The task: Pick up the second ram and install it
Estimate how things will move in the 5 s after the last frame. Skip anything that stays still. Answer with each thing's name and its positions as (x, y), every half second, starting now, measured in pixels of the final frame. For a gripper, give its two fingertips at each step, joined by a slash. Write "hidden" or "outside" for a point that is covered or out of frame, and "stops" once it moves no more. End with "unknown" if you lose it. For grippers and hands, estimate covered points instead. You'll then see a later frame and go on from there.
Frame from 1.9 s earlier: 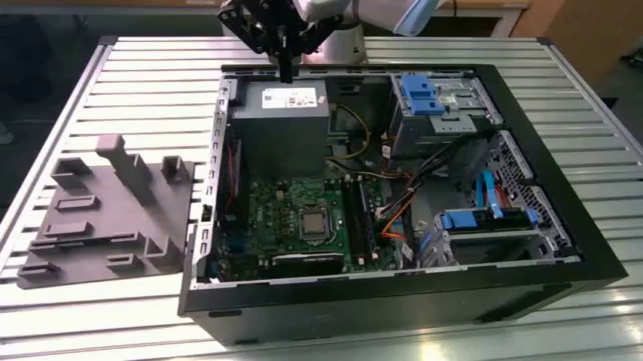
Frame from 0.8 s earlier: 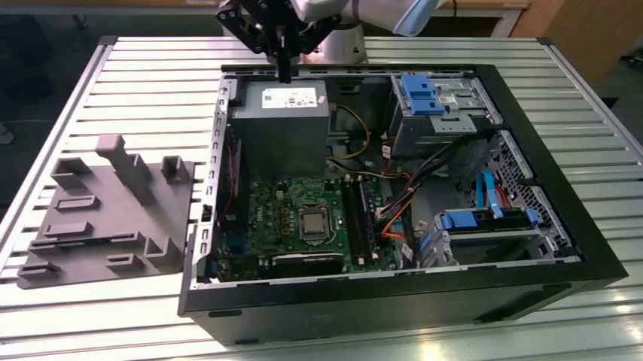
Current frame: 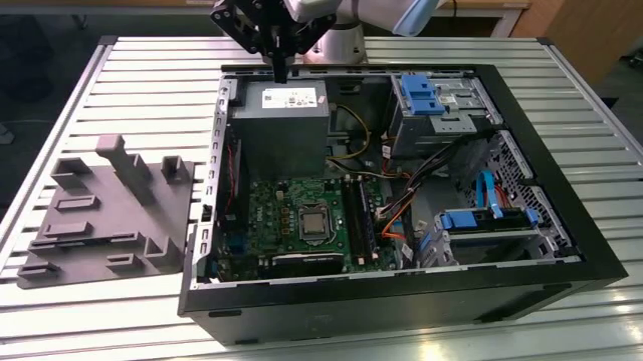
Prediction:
gripper: (282, 82)/(282, 82) (278, 82)/(277, 82) (273, 82)/(273, 82) (269, 83)/(269, 83) (267, 83)/(267, 83) (265, 83)/(264, 83) (263, 83)/(262, 83) (260, 83)/(260, 83) (256, 83)/(256, 83) (252, 83)/(252, 83) (249, 83)/(248, 83)

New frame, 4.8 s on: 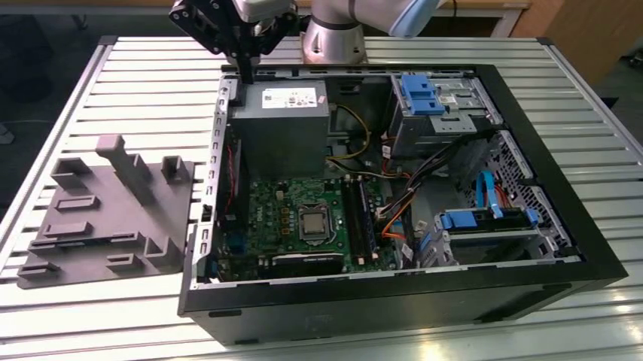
gripper: (250, 83)/(250, 83) (246, 83)/(246, 83) (243, 83)/(242, 83) (239, 83)/(239, 83) (236, 83)/(235, 83) (233, 84)/(232, 84) (229, 84)/(228, 84) (226, 84)/(225, 84) (224, 84)/(223, 84) stops

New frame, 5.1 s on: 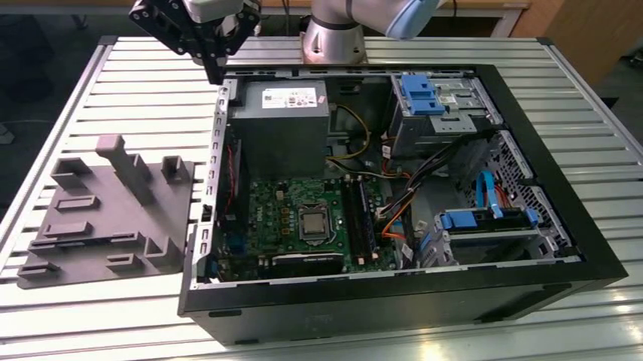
gripper: (219, 84)/(219, 84) (218, 84)/(217, 84) (215, 84)/(215, 84) (213, 84)/(213, 84) (211, 84)/(210, 84) (208, 84)/(208, 84) (205, 84)/(205, 84) (202, 84)/(201, 84) (199, 84)/(198, 84) (195, 85)/(195, 85) (192, 85)/(191, 85)

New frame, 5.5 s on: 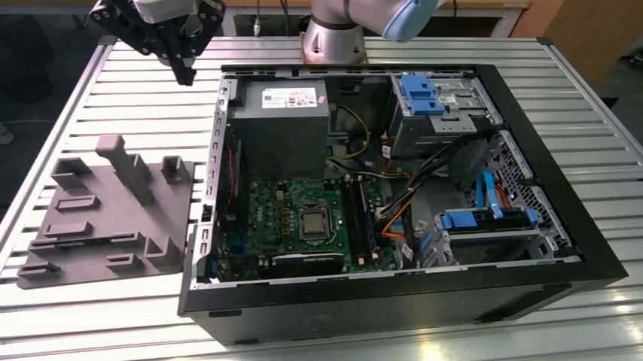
gripper: (189, 85)/(188, 85) (186, 85)/(186, 85) (183, 85)/(182, 85) (180, 85)/(180, 85) (178, 85)/(177, 85) (175, 85)/(175, 85) (173, 86)/(172, 86) (170, 86)/(170, 86) (168, 86)/(168, 86) (165, 86)/(165, 86) (163, 86)/(163, 86)

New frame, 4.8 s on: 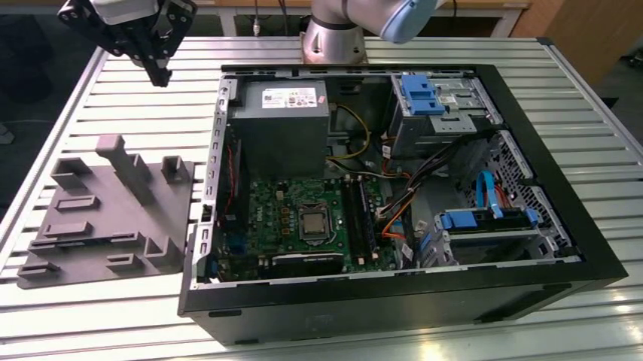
gripper: (164, 86)/(163, 86) (162, 86)/(161, 86) (160, 86)/(159, 86) (158, 86)/(157, 86) (155, 86)/(154, 86) (152, 86)/(151, 86) (148, 86)/(148, 86) (146, 87)/(145, 87) (143, 87)/(142, 87) (139, 87)/(139, 87) (136, 87)/(136, 87)

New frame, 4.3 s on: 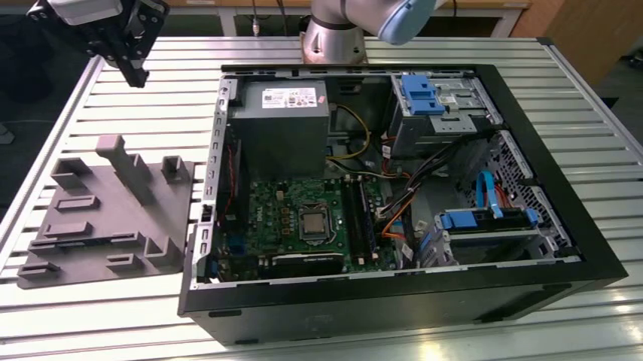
gripper: (141, 87)/(140, 87) (137, 87)/(137, 87) (134, 87)/(134, 87) (131, 87)/(131, 87) (128, 87)/(128, 87) (126, 87)/(126, 87) (123, 88)/(123, 88) (121, 88)/(120, 88) (118, 88)/(118, 88) (115, 88)/(115, 88) (113, 89)/(112, 88)

